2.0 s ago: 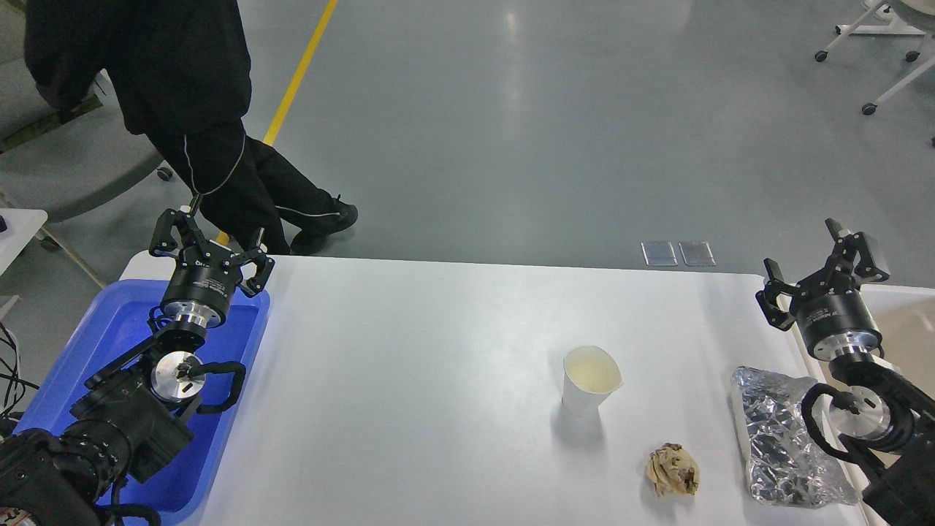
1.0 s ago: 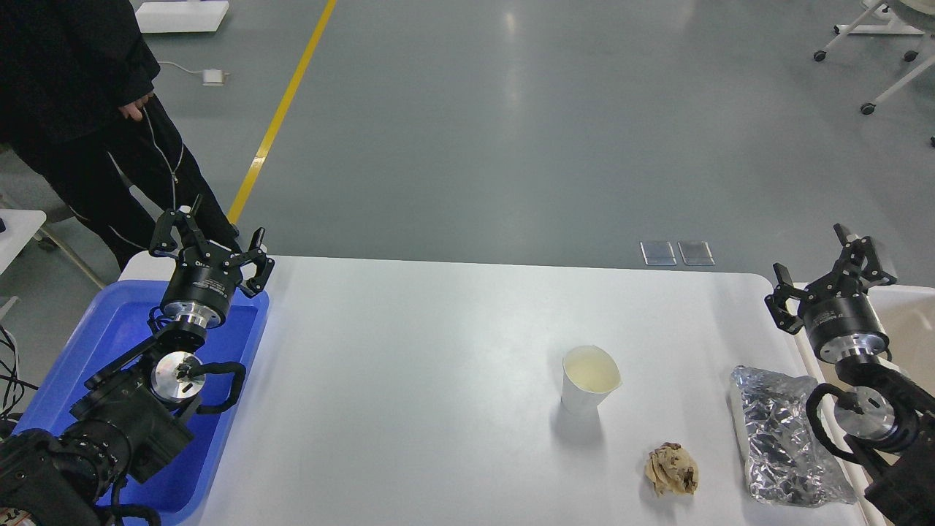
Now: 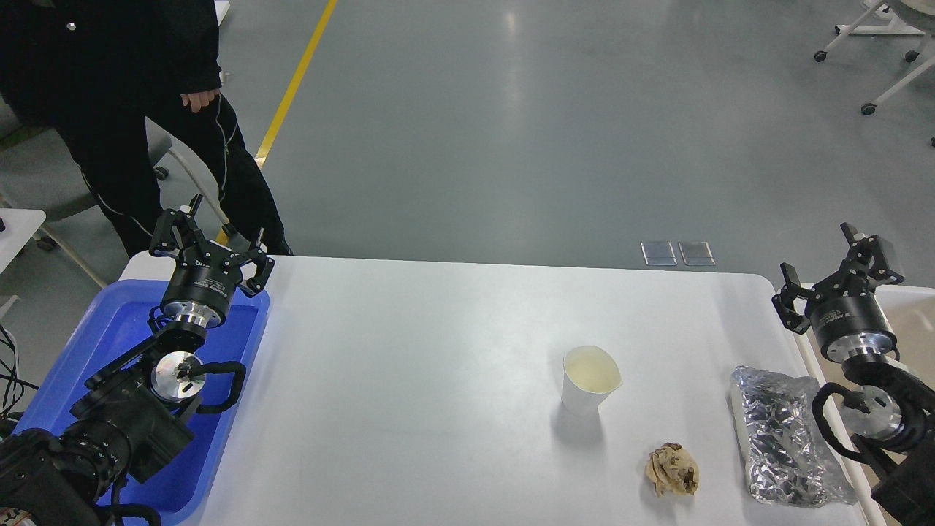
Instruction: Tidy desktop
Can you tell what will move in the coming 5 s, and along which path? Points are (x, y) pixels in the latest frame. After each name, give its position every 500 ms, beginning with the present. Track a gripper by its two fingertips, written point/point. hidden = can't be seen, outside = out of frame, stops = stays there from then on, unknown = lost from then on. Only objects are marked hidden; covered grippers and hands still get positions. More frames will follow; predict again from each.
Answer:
white paper cup: (589, 380) (589, 380) (589, 380) (589, 380) (589, 380) (589, 380) (589, 380) (592, 378) (592, 375) (601, 342) (612, 298)
robot's right gripper: (858, 224)/(800, 259) (832, 211)/(782, 253) (737, 199)/(739, 251) (675, 284)/(719, 310) (558, 349)/(610, 346) (551, 354)/(603, 342) (583, 361)/(602, 357) (599, 368)/(599, 368) (596, 363)/(596, 363) (600, 333)/(600, 333) (611, 282)/(611, 282)

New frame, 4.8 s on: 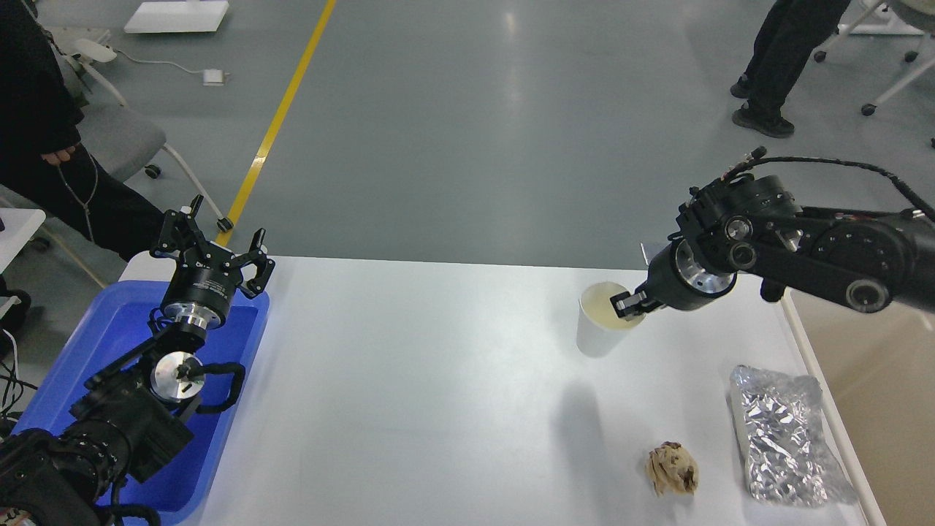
white paper cup: (606, 317) (619, 274) (665, 245) (799, 266) (895, 318) (924, 368) (926, 385) (926, 393) hidden hidden hidden
robot's right gripper: (608, 306)/(608, 306) (615, 249)/(615, 249) (661, 225)/(661, 225) (824, 260)/(824, 260) outside outside outside outside outside outside (888, 219)/(845, 267)

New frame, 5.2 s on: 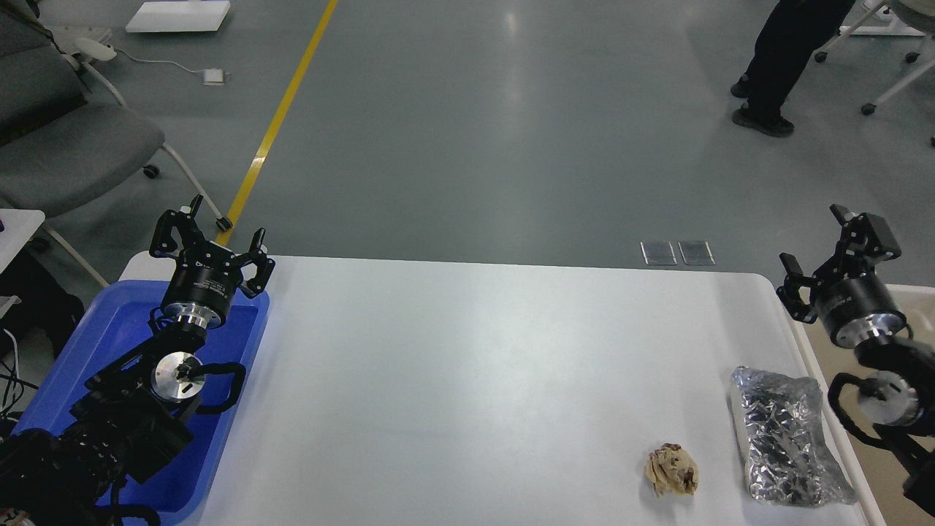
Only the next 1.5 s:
robot's right gripper: (848, 204)/(800, 247) (763, 199)/(713, 235) (751, 214)/(700, 247) unknown

